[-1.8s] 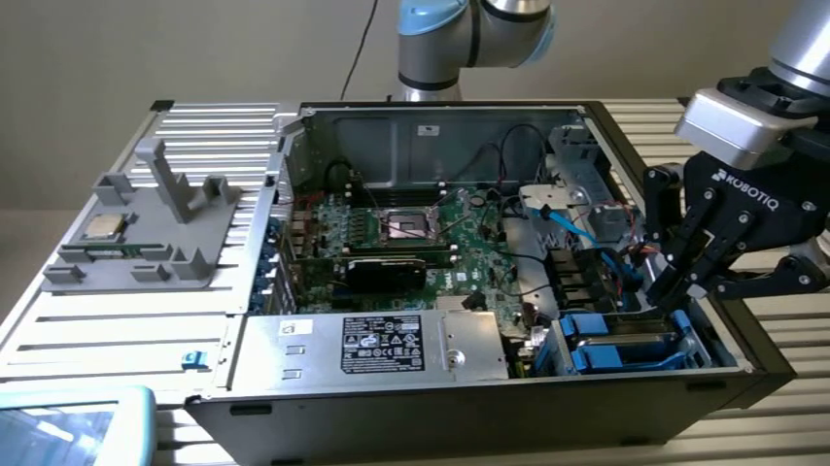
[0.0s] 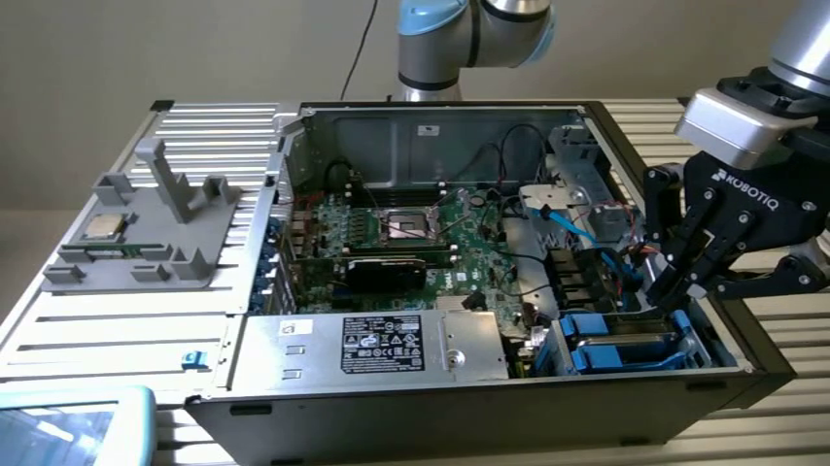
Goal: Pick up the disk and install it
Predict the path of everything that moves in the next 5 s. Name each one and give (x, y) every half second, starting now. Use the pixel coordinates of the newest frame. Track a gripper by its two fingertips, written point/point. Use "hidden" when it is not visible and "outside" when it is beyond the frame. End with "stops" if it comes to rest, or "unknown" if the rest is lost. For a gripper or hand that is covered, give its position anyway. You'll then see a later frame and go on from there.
gripper: (674, 299)/(680, 305) (670, 294)/(677, 301) (668, 293)/(675, 299) (668, 296)/(675, 302) (664, 297)/(671, 303) (659, 298)/(665, 304) (657, 298)/(662, 305) stops

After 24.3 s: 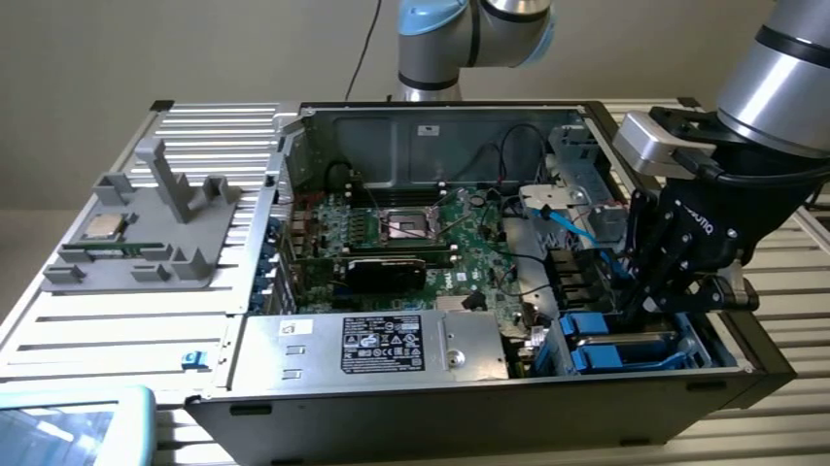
gripper: (639, 313)/(642, 319) (638, 308)/(646, 322) (639, 307)/(647, 321) (656, 294)/(665, 309) (675, 278)/(686, 293) (687, 264)/(699, 278) (676, 260)/(688, 275) (664, 254)/(675, 268) (656, 248)/(666, 262) stops

